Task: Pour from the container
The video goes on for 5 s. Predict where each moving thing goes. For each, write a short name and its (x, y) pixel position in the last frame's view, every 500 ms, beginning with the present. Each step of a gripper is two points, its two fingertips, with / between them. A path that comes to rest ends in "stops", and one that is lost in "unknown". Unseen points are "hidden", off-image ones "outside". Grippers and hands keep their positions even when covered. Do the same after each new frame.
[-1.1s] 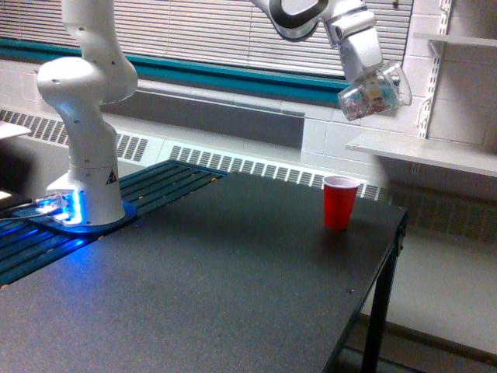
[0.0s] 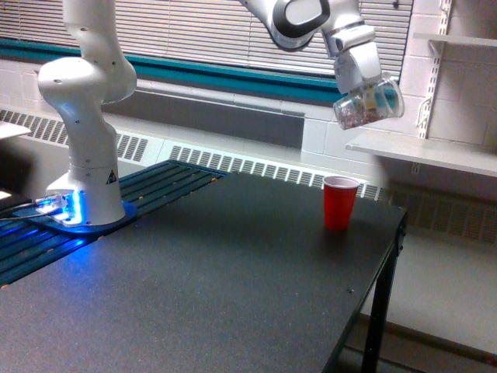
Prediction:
clear plastic container: (369, 103) (350, 117) (332, 131) (313, 145) (304, 151) (308, 155) (315, 159) (316, 157) (318, 155) stops
small colorful pieces: (359, 115) (340, 128) (320, 141) (301, 154) (294, 157) (298, 161) (304, 164) (308, 162) (312, 161) (315, 160) hidden
gripper: (367, 110)/(366, 110) (348, 123)/(346, 123) (325, 138)/(324, 137) (311, 149)/(310, 148) (301, 153)/(300, 153) (306, 157)/(304, 156) (312, 161)/(310, 160) (313, 155)/(311, 154) stops

